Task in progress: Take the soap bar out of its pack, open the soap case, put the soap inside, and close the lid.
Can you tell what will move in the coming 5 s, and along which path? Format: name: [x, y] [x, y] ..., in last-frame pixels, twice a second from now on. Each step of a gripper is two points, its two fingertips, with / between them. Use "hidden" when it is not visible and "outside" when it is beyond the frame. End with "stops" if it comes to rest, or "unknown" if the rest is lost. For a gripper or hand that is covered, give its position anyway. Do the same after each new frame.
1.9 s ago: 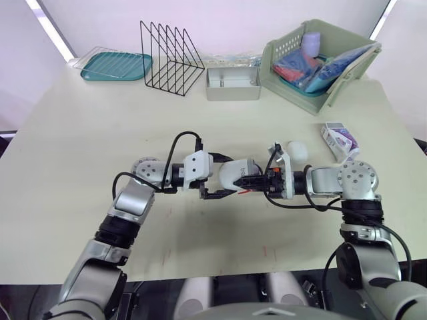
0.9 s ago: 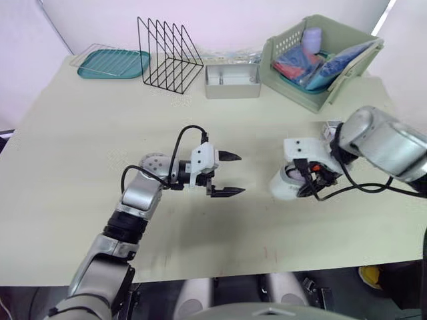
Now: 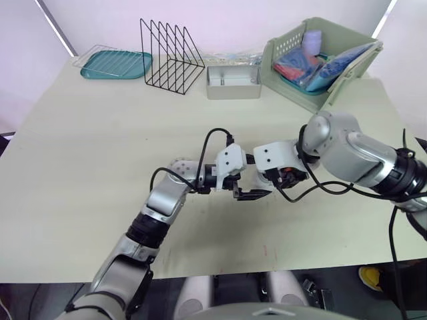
white soap case body: [268, 180] [266, 177] [265, 176] [263, 176] [258, 176] [251, 177] [243, 178] [238, 179] [238, 181] [243, 182] [249, 182]
purple soap bar: hidden hidden hidden hidden [258, 171] [252, 173] [245, 174] [239, 174] [239, 176] [245, 176] [251, 177]
left gripper: [267, 161]/[272, 192] [269, 157]/[275, 187] [270, 163]/[274, 185] [269, 164]/[273, 185] [261, 163]/[265, 183] [252, 164]/[256, 183] [244, 165]/[248, 184] [239, 166]/[243, 185] [239, 168]/[243, 187] [244, 168]/[249, 188] [250, 168]/[255, 188]
right gripper: [268, 171]/[276, 189] [267, 169]/[274, 187] [266, 168]/[273, 186] [261, 162]/[271, 193] [257, 160]/[263, 191] [254, 160]/[257, 190] [275, 158]/[273, 188] [312, 159]/[302, 186] [349, 175]/[333, 198] [328, 163]/[317, 177] [300, 148]/[294, 153]

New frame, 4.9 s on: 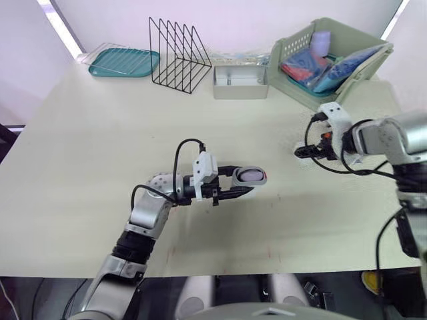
white soap case body: [249, 182] [251, 182] [252, 183] [252, 183] [255, 184] [257, 185] [257, 185] [255, 185] [254, 185] [251, 185] [249, 185]
white soap case lid: [304, 153] [305, 153] [303, 151] [292, 144] [280, 156] [268, 168] [260, 173] [257, 174] [255, 175] [252, 175] [249, 175]
left gripper: [250, 168]/[254, 188] [252, 168]/[257, 188] [253, 169]/[257, 189] [253, 169]/[257, 188] [256, 170]/[261, 189] [258, 170]/[264, 190] [259, 171]/[264, 191] [257, 170]/[262, 190] [255, 170]/[261, 189] [252, 170]/[258, 189] [250, 170]/[255, 189]
right gripper: [300, 148]/[294, 153] [300, 148]/[294, 152] [299, 148]/[295, 150] [293, 142]/[288, 148] [281, 150]/[280, 162] [270, 157]/[271, 176] [263, 160]/[265, 182] [257, 161]/[260, 183] [254, 163]/[258, 183] [250, 163]/[254, 183] [248, 163]/[251, 183]

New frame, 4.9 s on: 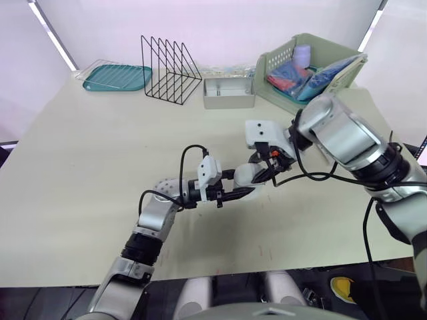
right gripper: [248, 163]/[251, 183] [247, 162]/[249, 182] [245, 161]/[248, 182] [245, 161]/[248, 181] [244, 161]/[248, 187] [253, 164]/[257, 193] [265, 162]/[268, 187] [278, 151]/[279, 161] [261, 153]/[262, 156] [239, 161]/[240, 163] [234, 165]/[236, 168]

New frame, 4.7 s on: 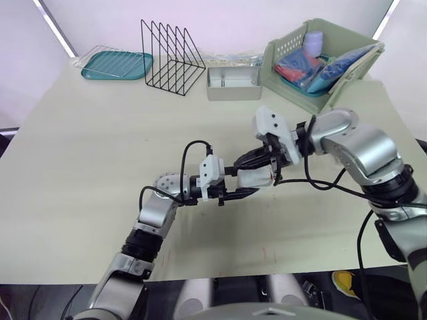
right gripper: [234, 163]/[235, 166] [235, 166]/[236, 169] [236, 168]/[238, 171] [233, 174]/[234, 177] [231, 174]/[232, 177] [232, 174]/[234, 177] [237, 173]/[238, 176] [242, 169]/[243, 172] [248, 168]/[249, 171] [251, 168]/[252, 171] [257, 167]/[258, 170]

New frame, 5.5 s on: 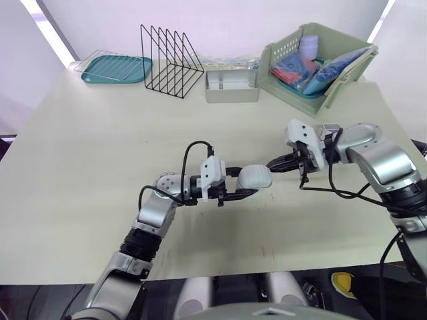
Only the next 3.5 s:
white soap case body: [254, 186] [253, 186] [251, 187] [250, 191] [249, 199] [252, 206] stops
white soap case lid: [255, 177] [254, 175] [252, 174] [252, 174] [250, 176] [251, 183] stops
left gripper: [254, 171]/[259, 191] [254, 171]/[258, 190] [253, 172]/[257, 189] [253, 176]/[257, 189] [252, 186]/[256, 191] [254, 192]/[258, 194] [236, 186]/[245, 192] [218, 179]/[231, 190]
right gripper: [265, 167]/[266, 170] [271, 167]/[271, 182] [277, 168]/[277, 193] [282, 168]/[282, 201] [281, 167]/[280, 199] [279, 167]/[278, 199] [280, 165]/[278, 196] [282, 164]/[279, 193]

